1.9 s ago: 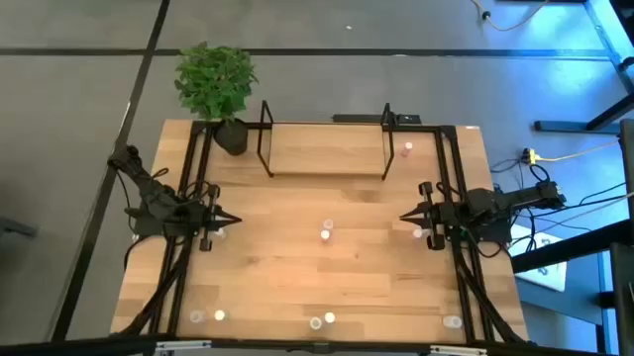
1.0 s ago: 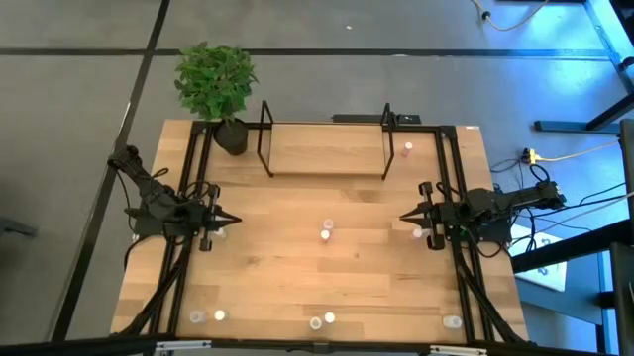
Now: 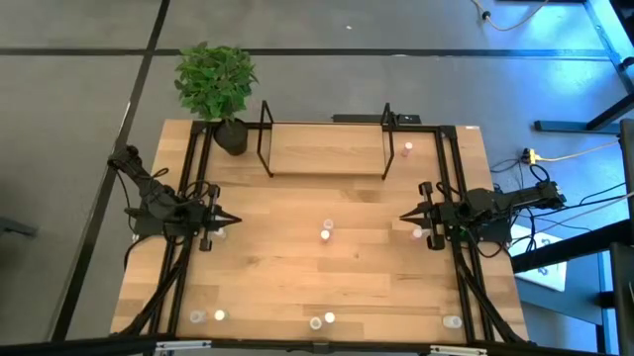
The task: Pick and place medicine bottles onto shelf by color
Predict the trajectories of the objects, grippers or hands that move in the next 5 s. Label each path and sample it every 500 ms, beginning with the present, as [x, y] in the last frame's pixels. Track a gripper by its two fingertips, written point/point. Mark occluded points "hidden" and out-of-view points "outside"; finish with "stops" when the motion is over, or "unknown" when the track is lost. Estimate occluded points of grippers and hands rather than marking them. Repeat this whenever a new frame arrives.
robot's left gripper: [242, 221]/[242, 221] [242, 221]/[242, 221] [242, 221]/[242, 221] [242, 221]/[242, 221] [242, 221]/[242, 221] [242, 221]/[242, 221] [242, 221]/[242, 221] [242, 221]/[242, 221] [238, 200]/[238, 200] [238, 184]/[238, 184] [243, 200]/[243, 200]
robot's right gripper: [400, 219]/[400, 218] [416, 230]/[416, 228] [420, 228]/[419, 227] [419, 228]/[418, 227] [416, 222]/[415, 220] [404, 213]/[404, 213] [396, 205]/[396, 204] [390, 208]/[390, 208] [395, 210]/[395, 210] [380, 210]/[380, 210] [376, 198]/[376, 198]

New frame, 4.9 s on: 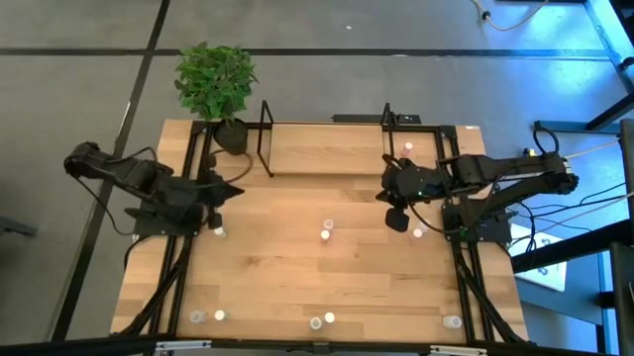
robot's left gripper: [245, 193]/[245, 193] [241, 208]/[241, 208] stops
robot's right gripper: [376, 199]/[376, 199] [375, 201]/[375, 200] [373, 206]/[374, 200] [363, 212]/[364, 195] [347, 217]/[344, 199] [335, 221]/[333, 205] [335, 225]/[331, 210] [333, 229]/[328, 214] stops

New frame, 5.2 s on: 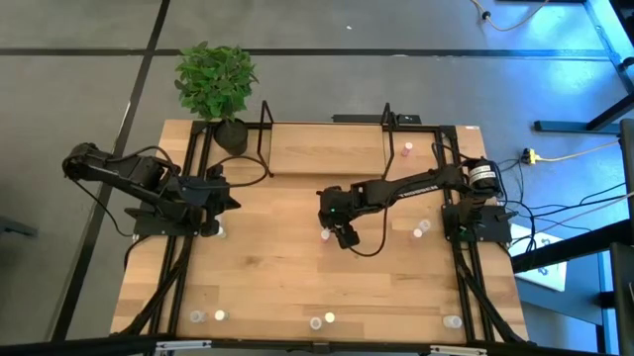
clear plastic bottle: hidden hidden hidden [326, 224] [327, 213] [332, 167] [346, 126] [349, 125] [353, 127] [356, 127] [358, 127]
robot's left gripper: [241, 207]/[241, 207] [241, 207]/[241, 207] [241, 207]/[241, 207] [241, 207]/[241, 207] [241, 207]/[241, 207] [244, 196]/[244, 196] stops
robot's right gripper: [330, 232]/[326, 217] [329, 234]/[325, 219] [328, 232]/[325, 220] [326, 231]/[325, 221] [326, 216]/[326, 207] [330, 173]/[332, 164] [346, 132]/[353, 126] [351, 127]/[357, 121] [353, 136]/[356, 127] stops

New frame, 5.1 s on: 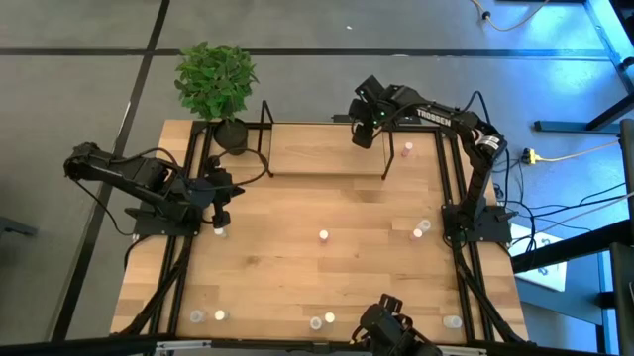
robot's left gripper: [245, 192]/[245, 192] [244, 183]/[244, 183] [244, 183]/[244, 183] [244, 183]/[244, 183] [244, 183]/[244, 183] [244, 183]/[244, 183] [244, 183]/[244, 183] [244, 183]/[244, 183] [245, 187]/[245, 187] [240, 204]/[240, 204] [235, 216]/[235, 216]
robot's right gripper: [357, 132]/[360, 124] [357, 133]/[359, 125] [356, 134]/[359, 126] [355, 135]/[358, 127] [356, 138]/[360, 129] [357, 137]/[362, 126] [359, 139]/[364, 129] [357, 128]/[363, 117] [349, 129]/[352, 116] [326, 179]/[323, 163] [322, 221]/[320, 204]

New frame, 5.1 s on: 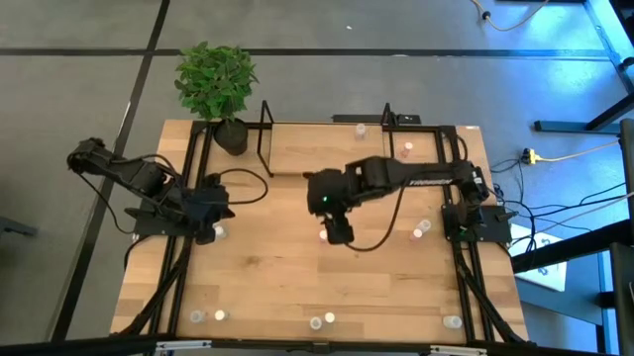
robot's right gripper: [322, 225]/[320, 208] [324, 240]/[323, 224] [331, 234]/[329, 219] [345, 222]/[345, 207] [333, 234]/[333, 218] [325, 242]/[324, 227] [325, 245]/[324, 230] [325, 245]/[323, 230] stops

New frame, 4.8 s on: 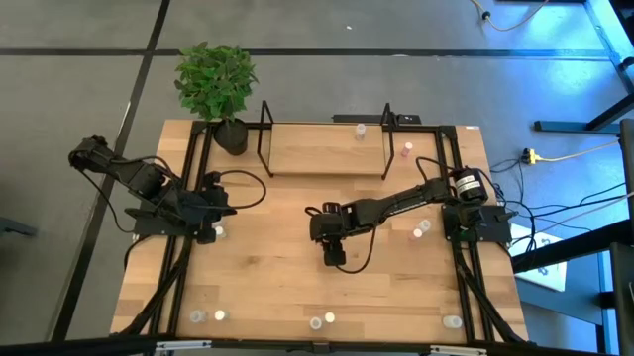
robot's left gripper: [236, 213]/[236, 213] [236, 213]/[236, 213] [237, 213]/[237, 213] [238, 210]/[238, 210] [239, 208]/[239, 208] [239, 209]/[239, 209] [239, 209]/[239, 209] [239, 209]/[239, 209] [242, 199]/[242, 199] [243, 191]/[243, 191] [243, 192]/[243, 192]
robot's right gripper: [322, 245]/[321, 233] [319, 242]/[319, 235] [315, 222]/[316, 215] [320, 176]/[323, 169] [333, 140]/[339, 136] [335, 134]/[340, 129] [336, 137]/[341, 133] [338, 132]/[343, 128] stops

